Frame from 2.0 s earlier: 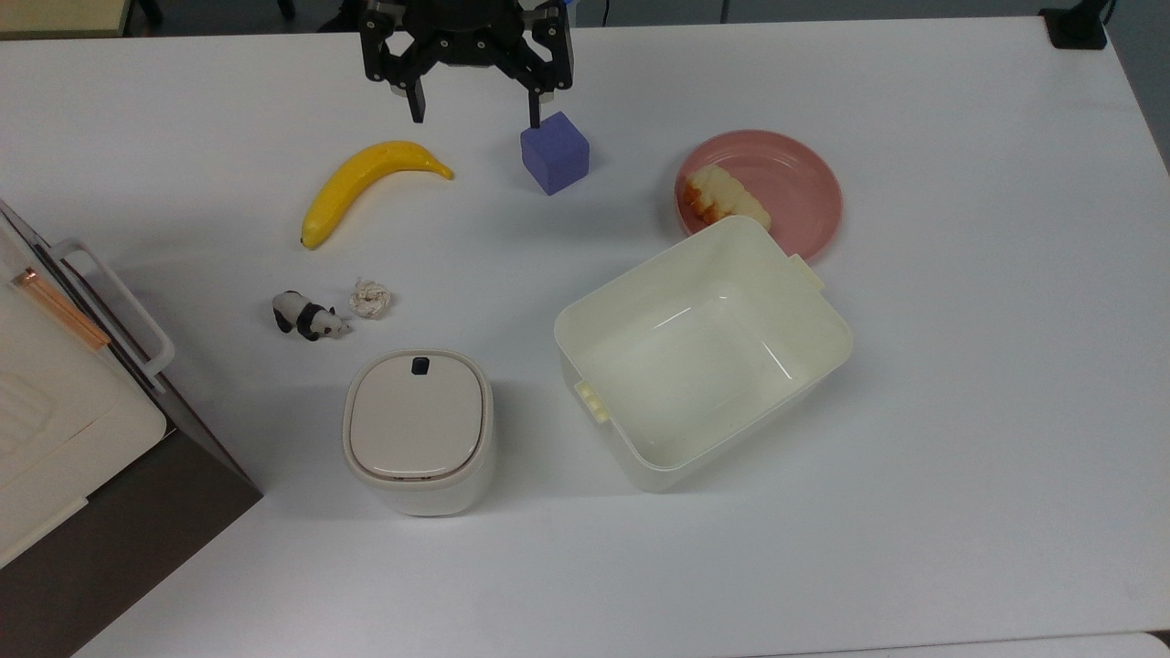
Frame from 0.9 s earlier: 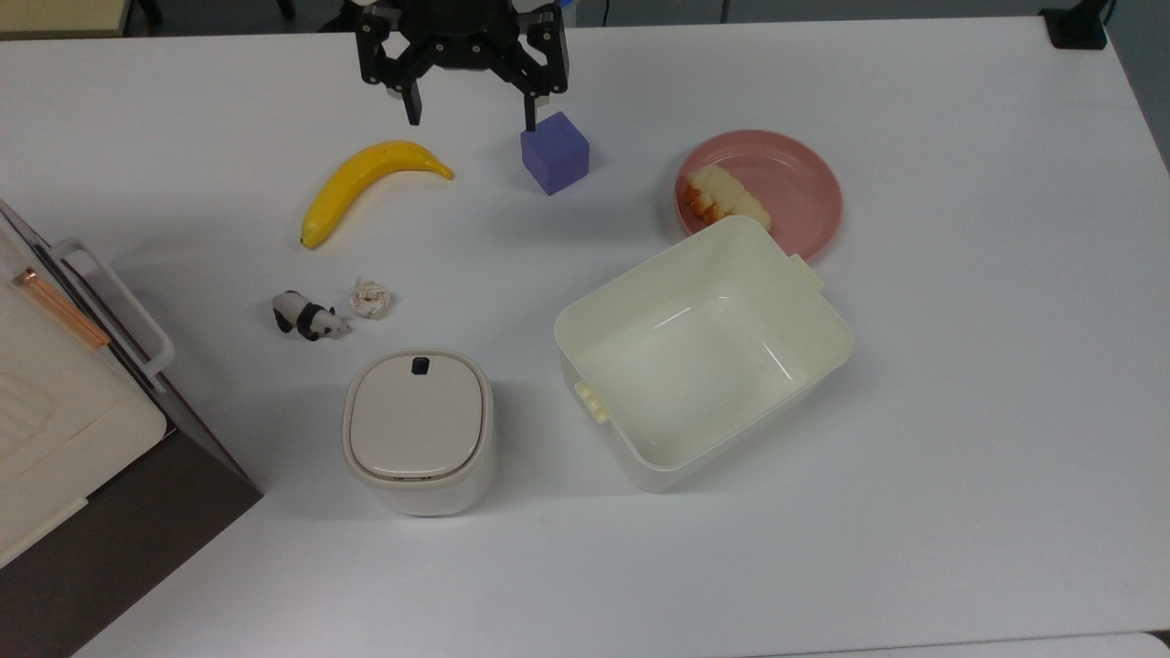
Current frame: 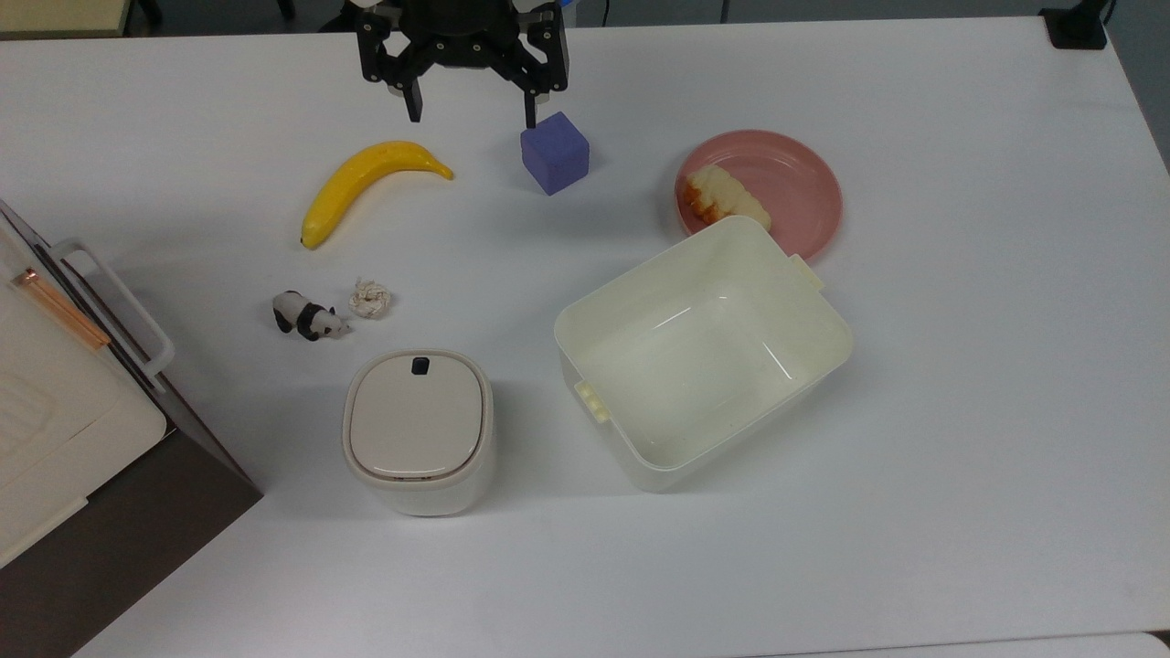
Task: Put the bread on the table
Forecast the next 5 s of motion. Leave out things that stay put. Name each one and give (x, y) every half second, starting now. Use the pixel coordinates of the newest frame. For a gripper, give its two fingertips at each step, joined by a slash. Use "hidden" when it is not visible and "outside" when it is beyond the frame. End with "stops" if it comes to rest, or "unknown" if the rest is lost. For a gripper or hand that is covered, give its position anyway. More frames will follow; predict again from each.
gripper: (421, 113)/(527, 119) (422, 114)/(527, 120) (515, 110)/(611, 97) (619, 101)/(699, 65) (699, 187)/(767, 158) (705, 201)/(765, 173) (713, 194)/(771, 165) (692, 206)/(750, 178) (699, 207)/(754, 178) (699, 208)/(744, 184) (708, 205)/(721, 199)

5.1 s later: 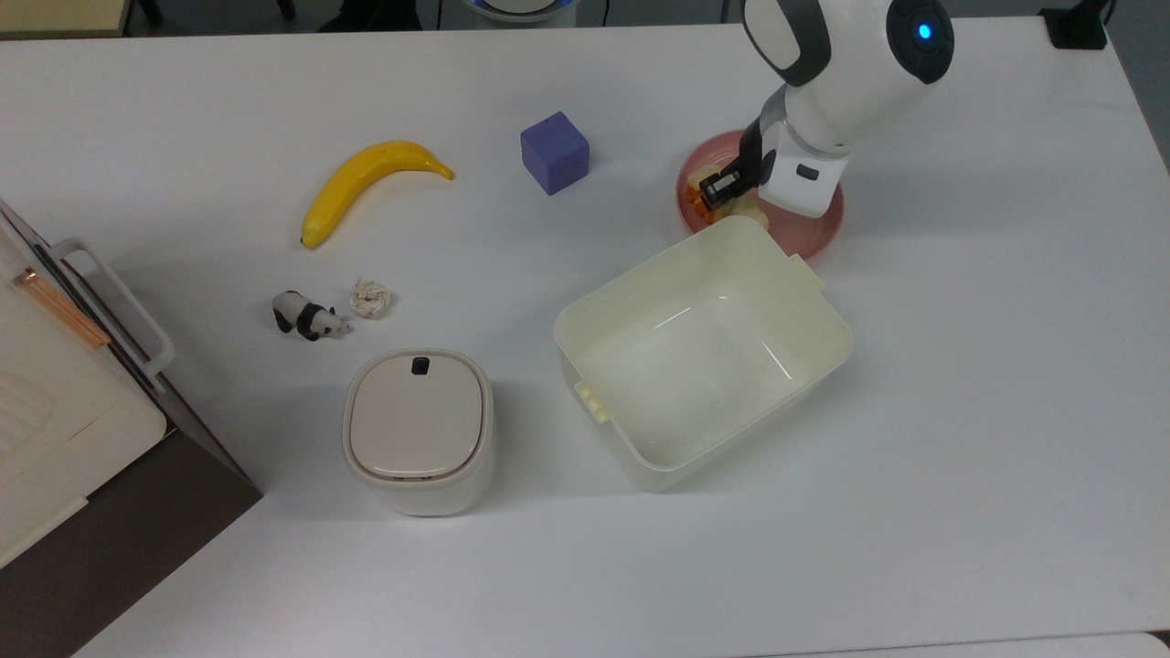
toasted bread roll: (726, 201) (730, 192) (692, 161) (601, 181) (479, 190) (483, 206) (442, 230) (389, 218) stops
cream plastic tub: (702, 349) (694, 350) (671, 351) stops
gripper: (709, 206)/(722, 199) (719, 193)/(734, 187) (675, 149)/(692, 145) (568, 165)/(587, 163) (459, 173)/(479, 173) (468, 179)/(500, 177) (429, 174)/(521, 170) (412, 169)/(508, 169) (398, 156)/(500, 161) (429, 141)/(532, 149) (431, 137)/(534, 145)

